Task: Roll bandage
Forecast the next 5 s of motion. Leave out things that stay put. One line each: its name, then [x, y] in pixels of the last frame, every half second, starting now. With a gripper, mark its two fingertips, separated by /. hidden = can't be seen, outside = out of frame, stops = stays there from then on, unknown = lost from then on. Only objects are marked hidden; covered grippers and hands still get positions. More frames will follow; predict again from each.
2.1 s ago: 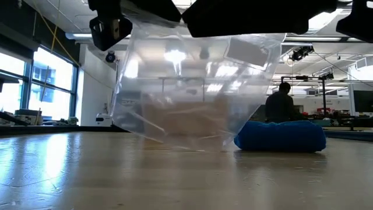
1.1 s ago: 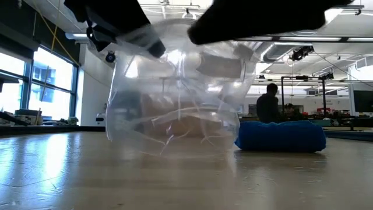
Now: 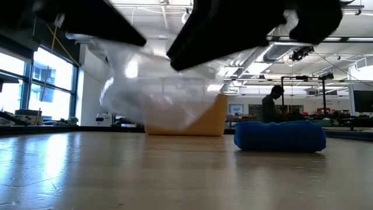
clear plastic zipper bag: [160, 79] [164, 100] [167, 109] [169, 109] [173, 99] [169, 73] [160, 78] [164, 79] [171, 77] [174, 74] [166, 66]
blue rolled bandage: [280, 136] [280, 136] [281, 98] [284, 33] [228, 59] [203, 61] [184, 68] [175, 77] [169, 85] [162, 90] [151, 83]
robot's left gripper: [147, 39]/[147, 39] [144, 83]/[144, 83] [139, 93]/[139, 93] [147, 96]/[147, 96] [165, 69]/[165, 69] [176, 43]/[176, 43] [186, 37]/[186, 37] [173, 25]/[173, 25] [162, 23]/[162, 23] [160, 16]/[160, 16] outside
robot's right gripper: [175, 66]/[170, 57] [237, 49]/[224, 47] [295, 138]/[283, 129] [309, 84]/[306, 85] [228, 66]/[228, 67] [223, 65]/[224, 66] [189, 44]/[197, 57] outside outside [248, 32]/[242, 36] outside

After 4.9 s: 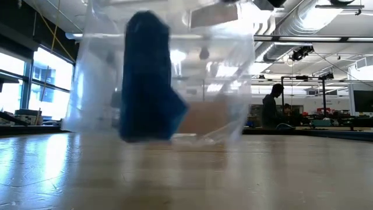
clear plastic zipper bag: [162, 65] [182, 67] [174, 70] [165, 72] [166, 71] [166, 71] [166, 71] [166, 71] [165, 71] [169, 70] [182, 68]
blue rolled bandage: [149, 80] [160, 94] [150, 98] [140, 102] [147, 99] [148, 100] [147, 101] [147, 101] [146, 100] [151, 99] [166, 97]
robot's left gripper: outside outside [192, 14]/[192, 11] [182, 8]/[182, 8] outside [188, 0]/[188, 0] outside outside outside outside outside
robot's right gripper: outside outside outside outside outside outside outside/[310, 11] [272, 41]/[270, 56] outside outside outside

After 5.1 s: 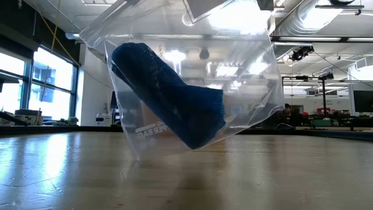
clear plastic zipper bag: [184, 67] [182, 70] [188, 67] [187, 67] [186, 67] [188, 66] [193, 64] [200, 62] [207, 59] stops
blue rolled bandage: [170, 96] [165, 101] [171, 98] [171, 97] [170, 97] [171, 97] [176, 94] [183, 90] [189, 86] [187, 85] [185, 85]

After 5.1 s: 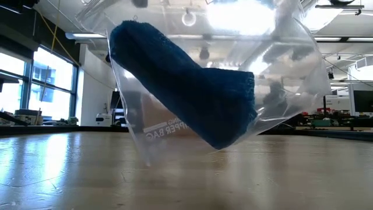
clear plastic zipper bag: [204, 58] [202, 53] [200, 47] [201, 47] [203, 55] [222, 62] [222, 59] [218, 55] [216, 50] [226, 56] [191, 79]
blue rolled bandage: [185, 85] [182, 78] [178, 71] [181, 72] [185, 79] [204, 86] [205, 84] [202, 79] [201, 74] [209, 81] [176, 102]
robot's left gripper: outside outside outside outside outside outside [109, 18]/[105, 16] [81, 11]/outside outside [198, 1]/outside [190, 46]/[190, 45]

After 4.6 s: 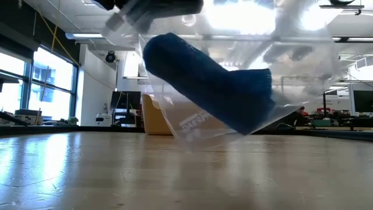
clear plastic zipper bag: [228, 58] [182, 85] [179, 90] [175, 95] [172, 100] [172, 106] stops
blue rolled bandage: [211, 83] [167, 106] [172, 106] [177, 105] [182, 105] [179, 116] stops
robot's left gripper: [202, 2]/outside [185, 53]/[185, 53] [208, 24]/[208, 24] [197, 53]/[197, 53] [181, 82]/[183, 81] [169, 80]/[177, 74] [135, 35]/[136, 29] [100, 16]/[99, 15] [102, 59]/[102, 59] [102, 60]/[102, 60] [102, 63]/[102, 63]
robot's right gripper: outside outside outside outside outside outside [295, 52]/[294, 52] [291, 29]/[290, 30] [295, 34]/[294, 35] [299, 16]/[298, 16] [297, 50]/[297, 50]

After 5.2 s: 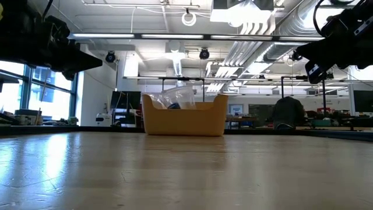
robot's left gripper: [103, 63]/[103, 63] [101, 55]/[101, 55] [101, 50]/[101, 50] stops
robot's right gripper: [297, 51]/[297, 51] [302, 43]/[302, 43] [303, 44]/[303, 44] [299, 47]/[299, 47] stops

